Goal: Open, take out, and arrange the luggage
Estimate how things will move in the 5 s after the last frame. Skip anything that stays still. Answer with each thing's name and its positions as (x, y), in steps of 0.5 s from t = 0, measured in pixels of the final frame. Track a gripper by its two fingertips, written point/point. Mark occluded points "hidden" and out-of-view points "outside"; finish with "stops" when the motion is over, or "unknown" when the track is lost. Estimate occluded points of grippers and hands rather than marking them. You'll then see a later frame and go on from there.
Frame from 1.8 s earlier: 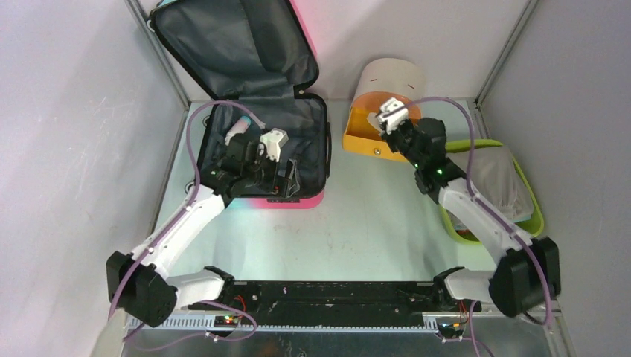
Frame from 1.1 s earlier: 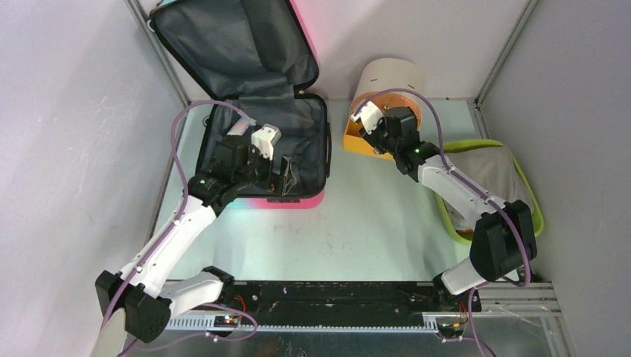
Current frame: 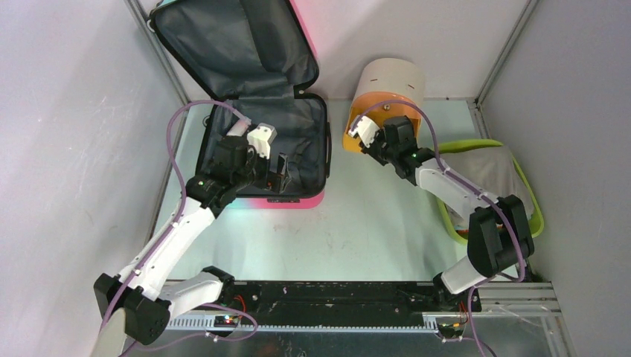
yellow drawer: (380, 135) (383, 125) (384, 124) (388, 120) (391, 116) stops
robot's right gripper: (373, 149)/(375, 146) (383, 125)/(385, 123) (372, 128)/(374, 126) (375, 131)/(377, 129) (379, 128)/(383, 123) (381, 125)/(385, 121) (377, 138)/(386, 136) (382, 141)/(394, 143) (384, 132)/(394, 137) stops

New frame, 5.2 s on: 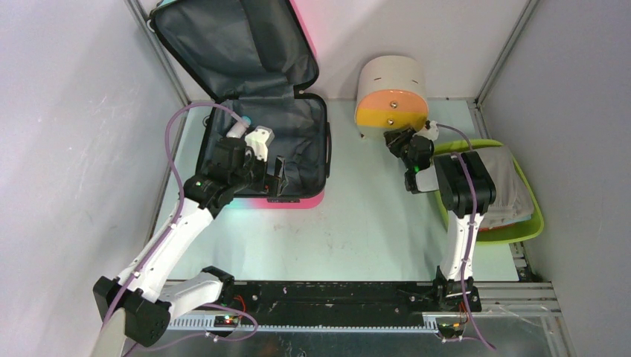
grey drawer: (390, 130) (388, 132) (380, 139) (377, 143) stops
pink-white bottle with blue cap: (237, 130) (237, 130) (237, 130) (237, 130) hidden hidden (238, 133) (241, 135) (258, 148) (288, 166) (308, 167)
robot's left gripper: (261, 171)/(287, 181) (260, 171)/(285, 179) (258, 167)/(284, 176) (253, 169)/(280, 176) (228, 141)/(257, 150) (226, 126)/(249, 135) (224, 139)/(241, 146) (235, 142)/(241, 144) (244, 158)/(251, 159) (265, 174)/(271, 176) (290, 202)/(295, 205)
robot's right gripper: (386, 133)/(389, 135) (383, 138)/(386, 140) (376, 152)/(379, 154) (372, 153)/(382, 158) (379, 161)/(400, 161) (379, 179)/(404, 174) (380, 177)/(403, 173) (380, 177)/(400, 173) (375, 180)/(392, 175) (347, 198)/(362, 170) (323, 200)/(328, 171)

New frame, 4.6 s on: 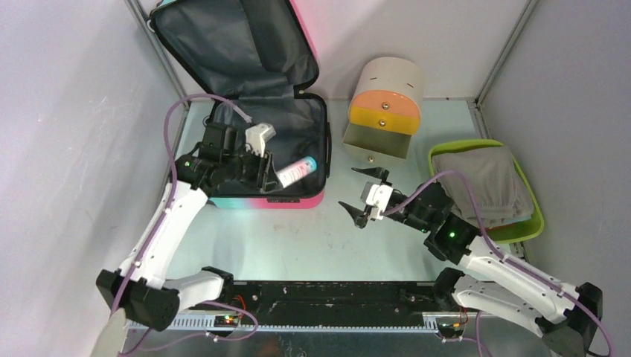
pink-white bottle with blue cap: (296, 172) (313, 166) (330, 160) (348, 154) hidden hidden hidden hidden hidden hidden hidden
robot's left gripper: (275, 183)/(281, 186) (293, 202)/(298, 205) (300, 202)/(304, 205) (272, 195)/(295, 206) (239, 202)/(267, 212) (239, 195)/(267, 205) stops
robot's right gripper: (339, 200)/(351, 170) (318, 200)/(320, 171) (319, 194)/(318, 183) (354, 162)/(358, 149) (372, 149)/(378, 137) (377, 150)/(381, 138) (378, 149)/(386, 132) (370, 155)/(371, 152) (369, 167)/(370, 164) (377, 154)/(378, 151) (382, 140)/(383, 137)

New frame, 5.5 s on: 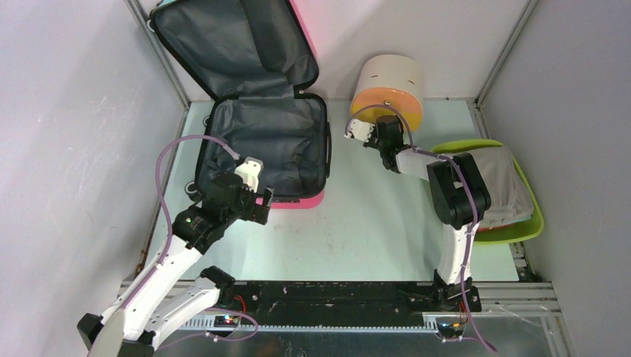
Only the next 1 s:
robot's left gripper: (241, 196)/(269, 206) (241, 189)/(269, 199) (247, 167)/(274, 176)
robot's right gripper: (384, 133)/(385, 130) (383, 130)/(387, 127) (392, 177)/(424, 164)

